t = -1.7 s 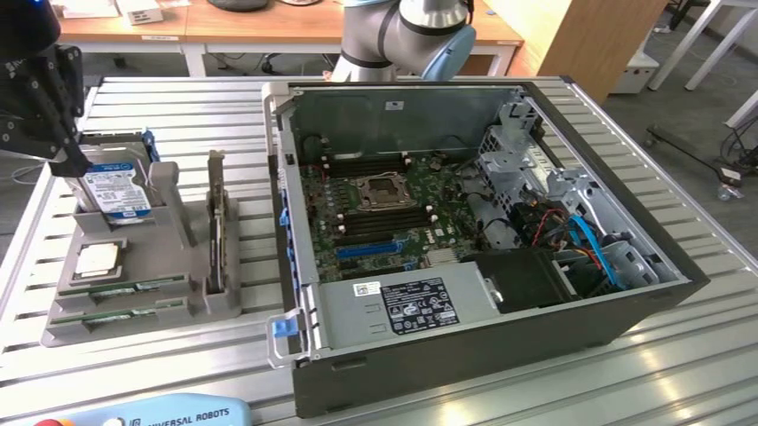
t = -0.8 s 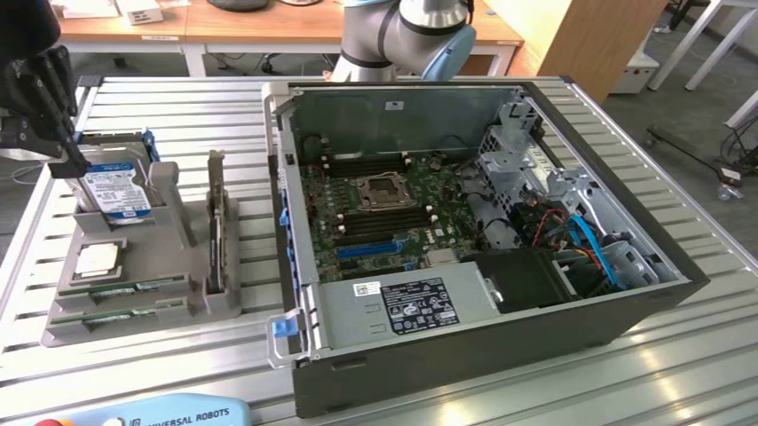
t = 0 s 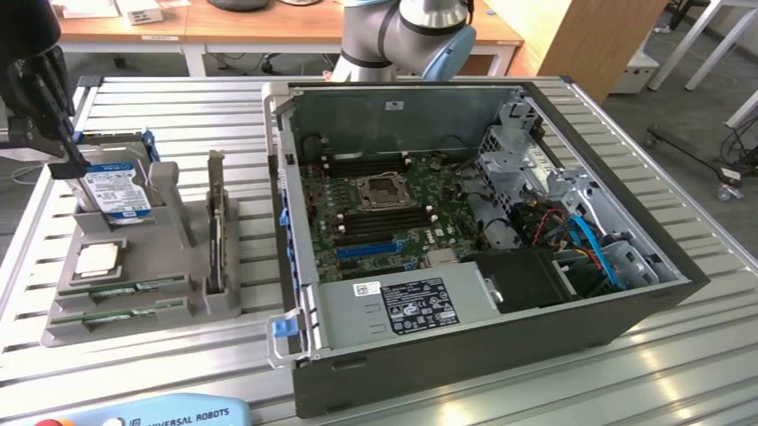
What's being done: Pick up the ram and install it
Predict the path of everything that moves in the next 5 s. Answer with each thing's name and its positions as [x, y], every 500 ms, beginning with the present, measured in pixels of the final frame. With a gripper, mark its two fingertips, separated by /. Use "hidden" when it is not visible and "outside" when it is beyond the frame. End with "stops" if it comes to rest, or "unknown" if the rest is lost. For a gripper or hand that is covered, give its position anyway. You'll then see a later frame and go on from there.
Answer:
gripper: [73, 172]/[73, 172] [74, 173]/[74, 173] [74, 173]/[74, 173] [74, 173]/[74, 173] [75, 171]/[74, 176] [77, 169]/[73, 180] [81, 176]/[78, 187] [85, 182]/[82, 193] stops

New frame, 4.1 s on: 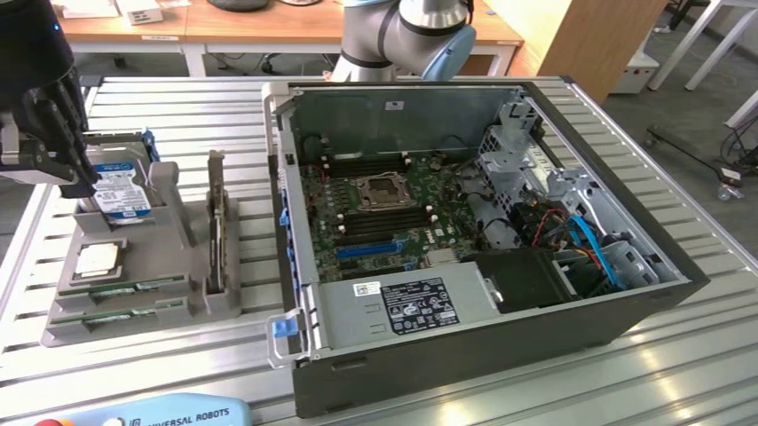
gripper: [85, 183]/[82, 193] [85, 181]/[82, 195] [87, 181]/[82, 198] [91, 188]/[86, 204] [95, 194]/[90, 211] [98, 200]/[94, 216] [101, 205]/[98, 221] [104, 209]/[100, 225] [106, 212]/[102, 229] [111, 220]/[108, 237] [114, 225]/[110, 241]

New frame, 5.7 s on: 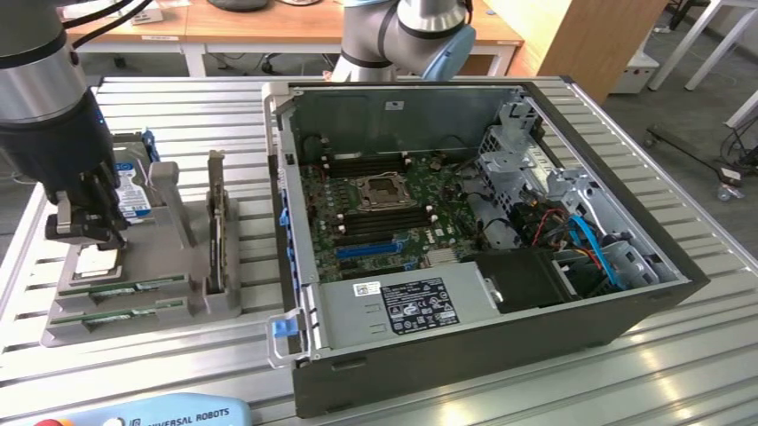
gripper: [116, 229]/[113, 245] [117, 232]/[114, 248] [117, 232]/[114, 248] [117, 235]/[114, 251] [115, 240]/[112, 257] [114, 244]/[111, 261] [114, 247]/[110, 264] [114, 250]/[110, 267] [113, 253]/[110, 270] stops

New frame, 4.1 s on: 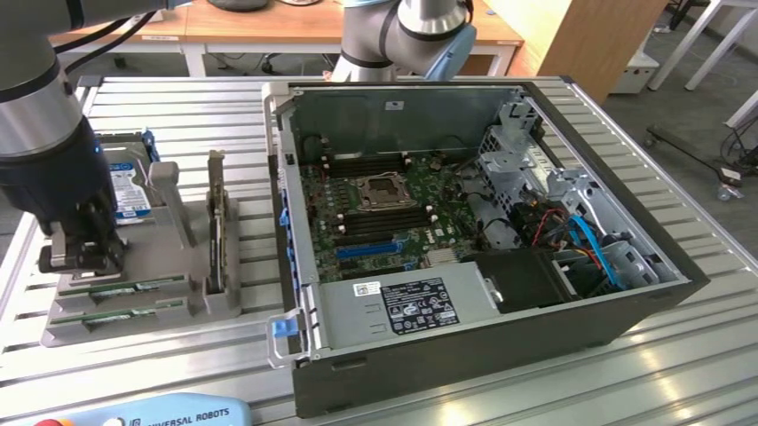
gripper: [113, 253]/[110, 271] [113, 257]/[109, 275] [113, 258]/[109, 276] [114, 261]/[111, 278] [116, 264]/[112, 281] [117, 267]/[114, 284] [118, 269]/[115, 287] [120, 272]/[116, 289] [121, 274]/[118, 291] stops

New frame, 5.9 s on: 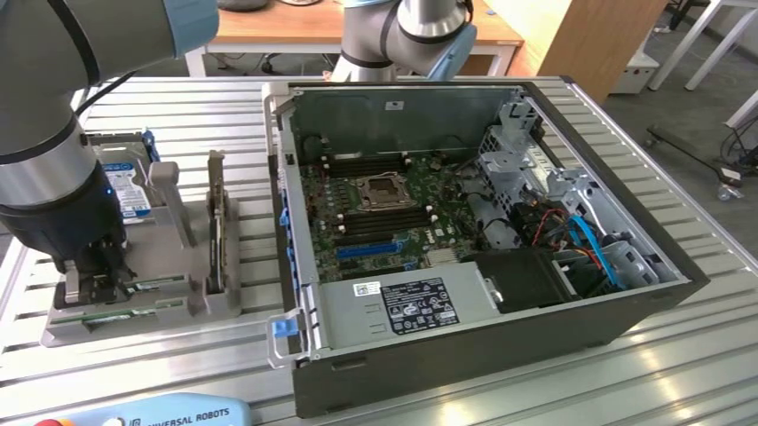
gripper: [121, 281]/[118, 299] [122, 282]/[119, 300] [123, 285]/[120, 302] [125, 288]/[122, 305] [127, 291]/[124, 308] [128, 293]/[126, 310] [129, 295]/[127, 312] stops

